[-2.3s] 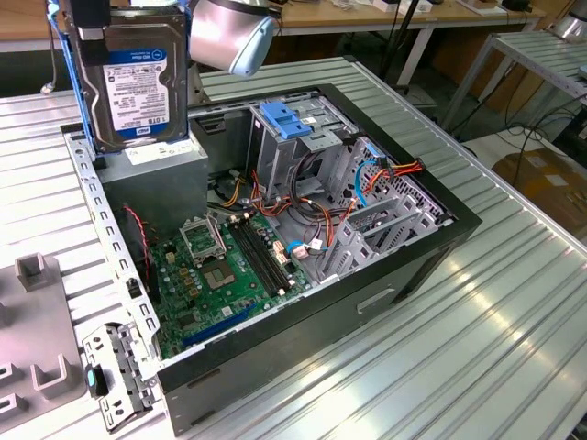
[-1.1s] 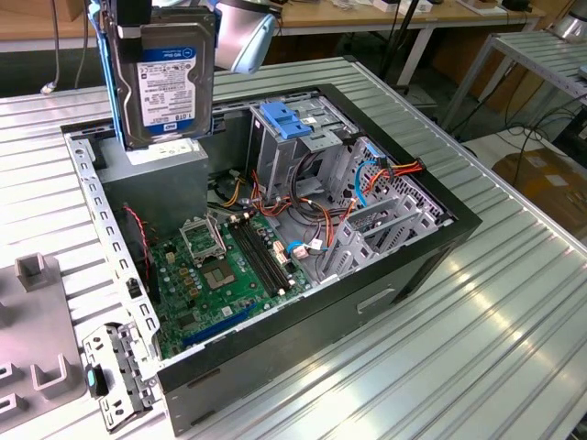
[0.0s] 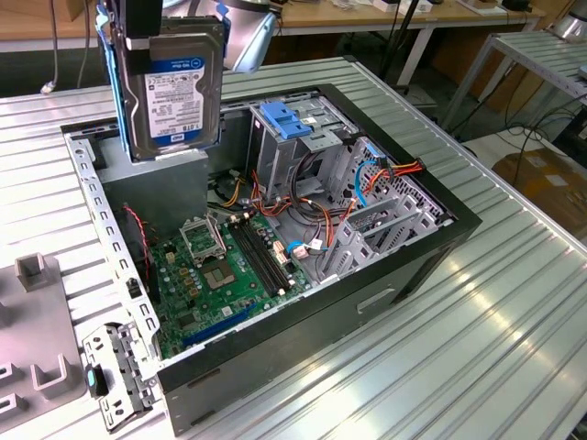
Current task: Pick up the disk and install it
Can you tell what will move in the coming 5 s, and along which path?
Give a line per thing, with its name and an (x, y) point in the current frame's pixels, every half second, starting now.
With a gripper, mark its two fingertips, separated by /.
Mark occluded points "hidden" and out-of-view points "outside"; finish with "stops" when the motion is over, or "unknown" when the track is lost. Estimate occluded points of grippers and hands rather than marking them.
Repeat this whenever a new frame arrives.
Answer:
hard disk in blue caddy: (169, 89) (177, 100) (186, 107) (196, 108) (211, 107) (222, 109) (231, 112) (234, 115) (237, 118) (240, 122) (247, 129)
gripper: (132, 57)/(141, 72) (141, 70)/(150, 86) (148, 76)/(158, 92) (161, 77)/(171, 93) (176, 78)/(186, 93) (192, 78)/(202, 93) (199, 82)/(209, 97) (199, 82)/(210, 97) (199, 83)/(210, 97) (205, 90)/(216, 105) (214, 102)/(226, 118)

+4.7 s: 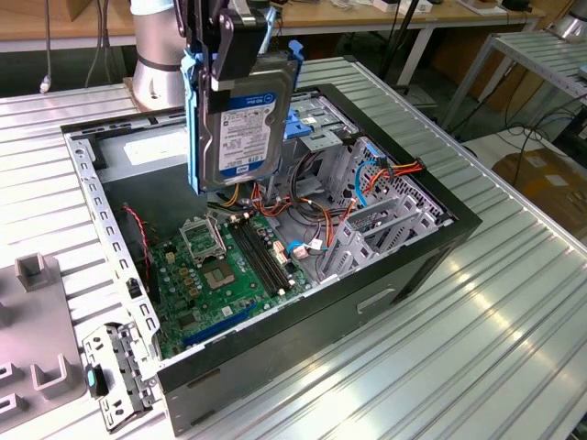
hard disk in blue caddy: (241, 123) (250, 134) (260, 144) (270, 153) (286, 149) (305, 145) (312, 151) (323, 157) (337, 161) (349, 165) (363, 164)
gripper: (209, 95)/(221, 111) (217, 106)/(230, 122) (226, 117)/(238, 134) (237, 124)/(250, 141) (257, 120)/(271, 137) (278, 116)/(292, 132) (283, 121)/(297, 137) (292, 131)/(308, 148) (311, 129)/(327, 146) (324, 137)/(341, 154) (342, 138)/(359, 155)

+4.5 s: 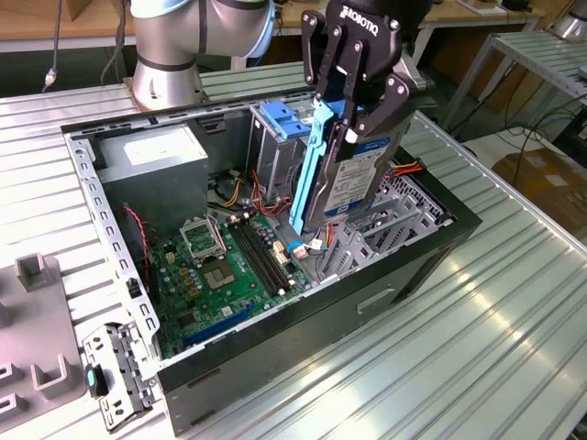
hard disk in blue caddy: (349, 165) (363, 164) (376, 164) (388, 162) (399, 160) (403, 160) (404, 162) (405, 165) stops
gripper: (324, 137)/(341, 154) (342, 138)/(359, 155) (362, 136)/(379, 152) (374, 134)/(391, 150) (385, 132)/(402, 148) (389, 133)/(406, 148) (390, 136)/(407, 151) (391, 138)/(408, 154) stops

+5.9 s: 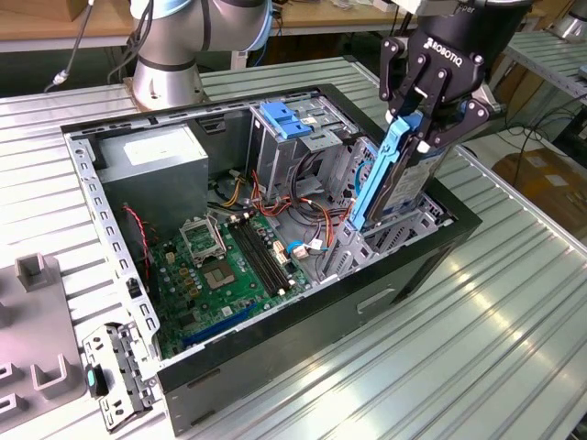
hard disk in blue caddy: (404, 171) (403, 171) (403, 171) (403, 171) (403, 171) (403, 172) (403, 174) (402, 178) (399, 181) (397, 186) (394, 190)
gripper: (392, 145)/(409, 161) (392, 147)/(408, 163) (392, 148)/(408, 164) (392, 146)/(408, 161) (391, 145)/(408, 161) (391, 147)/(408, 163) (392, 149)/(408, 165) (391, 152)/(407, 168) (389, 156)/(405, 172) (386, 162)/(402, 178) (384, 166)/(400, 182)

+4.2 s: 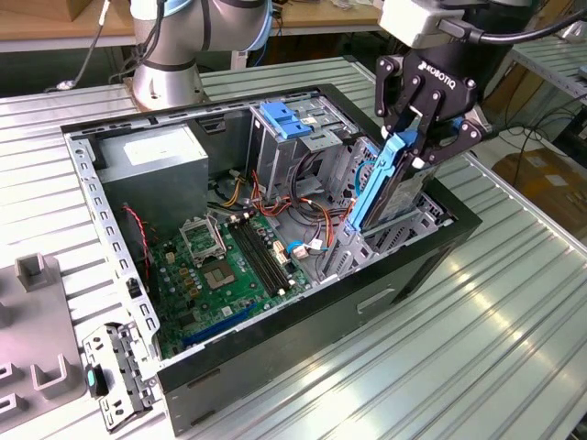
hard disk in blue caddy: (398, 183) (396, 187) (393, 192) (391, 197) (388, 201) (385, 207) (381, 213) (378, 219) (376, 220) (375, 222) (373, 224)
gripper: (388, 159)/(404, 175) (385, 164)/(401, 180) (384, 168)/(400, 183) (382, 173)/(397, 188) (379, 179)/(394, 195) (376, 186)/(391, 201) (373, 193)/(387, 208) (370, 199)/(384, 215) (370, 200)/(384, 215) (368, 204)/(381, 219) (367, 206)/(380, 222)

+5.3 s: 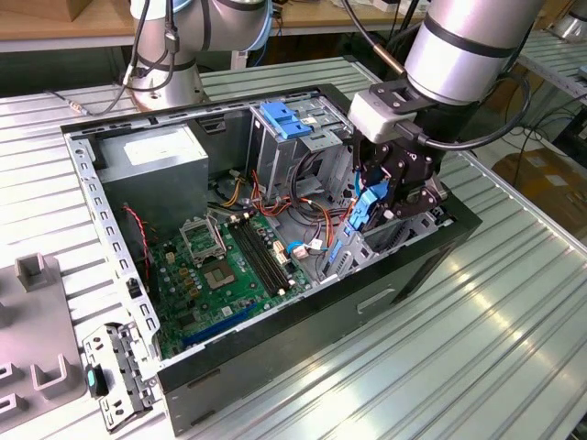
hard disk in blue caddy: (372, 225) (364, 242) stops
gripper: (367, 206)/(380, 222) (365, 204)/(382, 224) (370, 210)/(377, 218) (373, 214)/(373, 214) (373, 214)/(373, 215) (373, 214)/(373, 215) (374, 214)/(374, 214) (381, 211)/(381, 211) (382, 209)/(382, 209) (387, 204)/(387, 205) (393, 200)/(393, 200)

